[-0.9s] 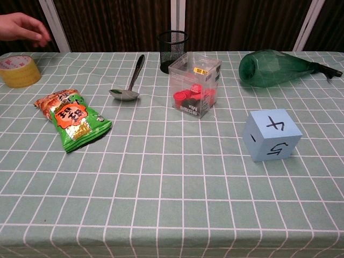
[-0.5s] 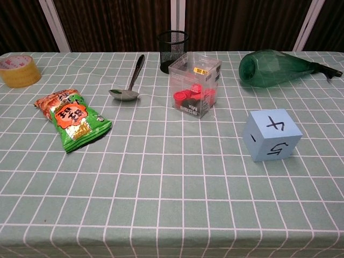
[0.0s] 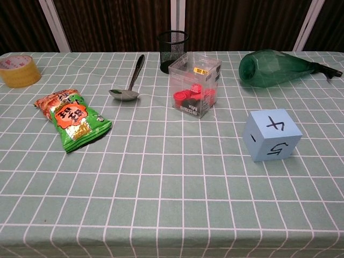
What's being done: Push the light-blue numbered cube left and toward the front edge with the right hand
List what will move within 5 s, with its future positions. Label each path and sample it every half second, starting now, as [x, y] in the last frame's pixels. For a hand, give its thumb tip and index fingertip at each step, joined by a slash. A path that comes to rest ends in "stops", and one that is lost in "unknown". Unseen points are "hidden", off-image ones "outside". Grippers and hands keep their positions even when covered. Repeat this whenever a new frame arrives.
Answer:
light-blue numbered cube: [271, 135] [271, 135] [271, 135] [271, 135] [271, 135] [268, 134] [258, 134] [249, 135] [242, 138] [243, 144] [247, 151]
right robot hand: outside outside [343, 121]/[338, 108] [343, 128]/[310, 115] [333, 130]/[294, 117] [320, 126]/[281, 113] [302, 118]/[263, 109] [285, 114]/[246, 109] [266, 117]/[228, 113] [255, 121]/[216, 124] [255, 129]/[220, 139]

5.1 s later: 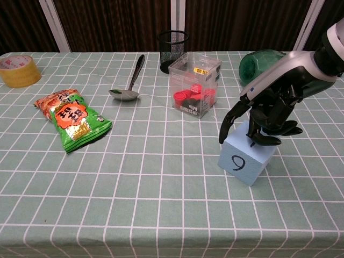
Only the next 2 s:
light-blue numbered cube: [248, 153] [256, 158] [262, 163] stops
right robot hand: [256, 131]/[221, 142] [260, 138]/[233, 157] [264, 144]/[244, 166] [273, 105]/[234, 113] outside

